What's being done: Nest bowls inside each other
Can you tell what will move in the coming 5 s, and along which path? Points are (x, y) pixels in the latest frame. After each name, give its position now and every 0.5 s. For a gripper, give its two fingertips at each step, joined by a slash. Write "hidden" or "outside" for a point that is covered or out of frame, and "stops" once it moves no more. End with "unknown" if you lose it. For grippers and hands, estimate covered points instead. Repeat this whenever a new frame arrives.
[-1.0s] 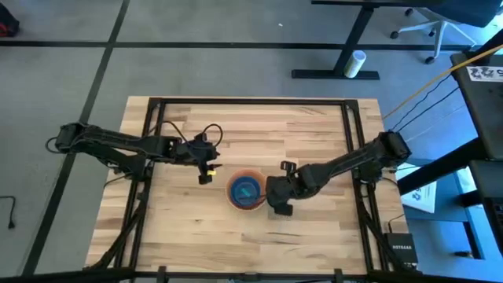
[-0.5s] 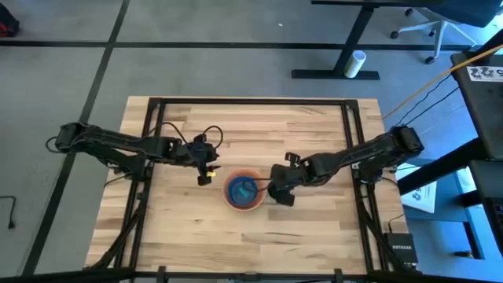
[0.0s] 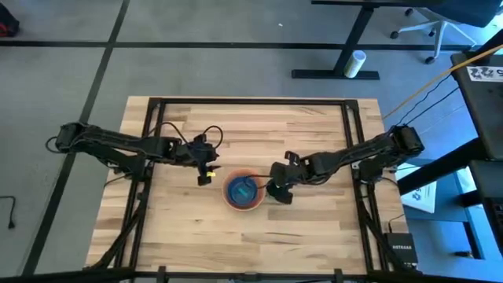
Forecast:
left gripper: (219, 167)/(221, 166) (219, 167)/(221, 166) (216, 170)/(218, 165) (213, 173)/(215, 163) (205, 172)/(207, 161) (193, 169)/(196, 158) (189, 186)/(193, 175) (186, 188)/(191, 177) (183, 192)/(189, 181) (181, 193)/(188, 183) (186, 182)/(191, 172)
right gripper: (267, 184)/(267, 191) (268, 182)/(267, 193) (279, 176)/(278, 185) (290, 170)/(289, 178) (296, 167)/(296, 175) (299, 167)/(299, 175) (303, 175)/(304, 181) (307, 177)/(307, 183) (310, 179)/(311, 186) (314, 178)/(317, 184) (313, 170)/(314, 176)

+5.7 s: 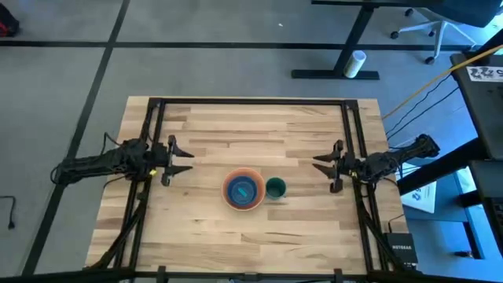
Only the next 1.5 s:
left gripper: (193, 167)/(195, 157) (187, 182)/(193, 171) (190, 175)/(194, 164) (194, 166)/(196, 156)
right gripper: (312, 158)/(311, 164) (310, 167)/(311, 173) (310, 170)/(311, 176) (312, 157)/(311, 164)

